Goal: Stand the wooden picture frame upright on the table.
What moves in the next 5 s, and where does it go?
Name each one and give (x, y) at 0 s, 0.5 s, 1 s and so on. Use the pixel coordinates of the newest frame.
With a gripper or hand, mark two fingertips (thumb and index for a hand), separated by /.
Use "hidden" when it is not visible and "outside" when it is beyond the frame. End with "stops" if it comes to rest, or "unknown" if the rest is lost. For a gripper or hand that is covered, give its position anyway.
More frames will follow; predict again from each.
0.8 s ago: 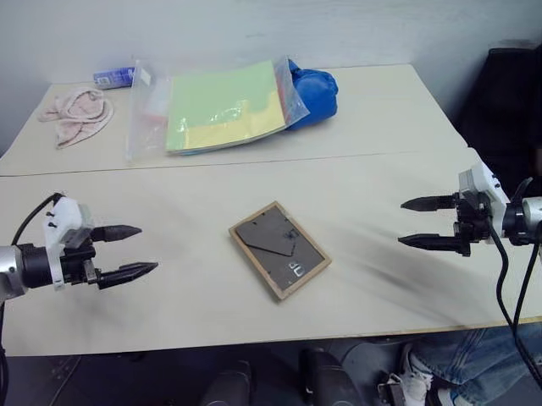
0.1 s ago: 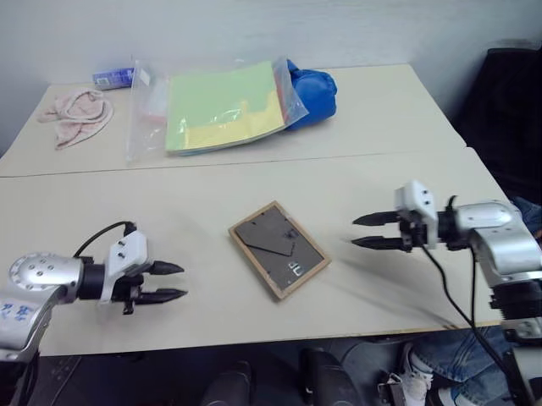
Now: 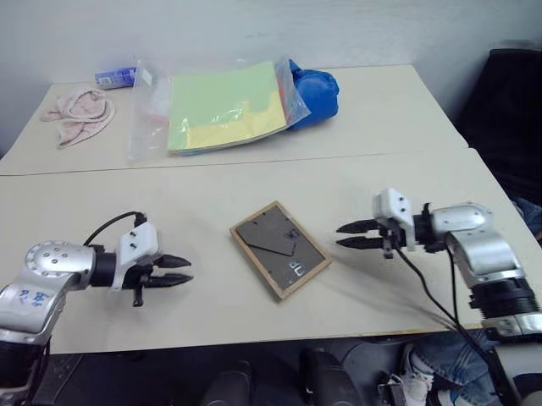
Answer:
wooden picture frame: (280, 250) (282, 250) (285, 249) (280, 247) (282, 241) (288, 228) (289, 217) (282, 210) (282, 205) (284, 202) (279, 199)
left gripper: (191, 264)/(194, 277) (210, 269)/(213, 276) (229, 274)/(231, 275) (257, 272)/(262, 269) (274, 267)/(280, 262) (272, 259)/(278, 253) (270, 250)/(275, 245) (264, 243)/(269, 239) (263, 238)/(269, 233) (265, 235)/(270, 231) (255, 233)/(262, 231)
right gripper: (335, 230)/(335, 242) (333, 244)/(334, 251) (331, 258)/(332, 261) (315, 270)/(316, 272) (308, 274)/(309, 276) (314, 227)/(311, 244) (302, 195)/(290, 230) (321, 189)/(310, 231) (321, 188)/(313, 229) (314, 182)/(308, 222) (316, 166)/(314, 201)

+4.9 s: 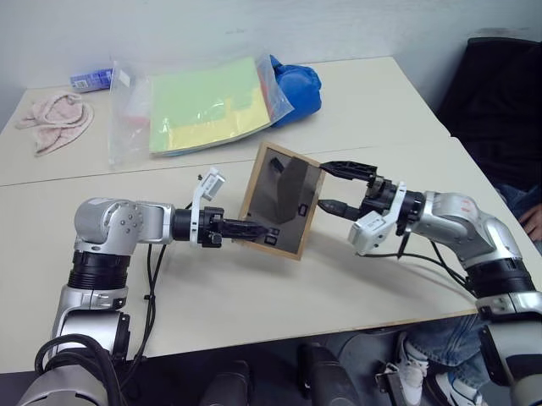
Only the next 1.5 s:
wooden picture frame: (280, 200) (274, 191) (267, 182) (258, 186)
left gripper: (263, 234)/(269, 229) (223, 227)/(232, 238) (184, 219)/(194, 247) (187, 221)/(202, 260)
right gripper: (318, 166)/(317, 202) (307, 166)/(304, 196) (296, 167)/(291, 190) (280, 197)/(274, 211)
human hand: (519, 221)/(523, 232) (507, 212)/(511, 223) (495, 204)/(499, 214) (494, 204)/(499, 214)

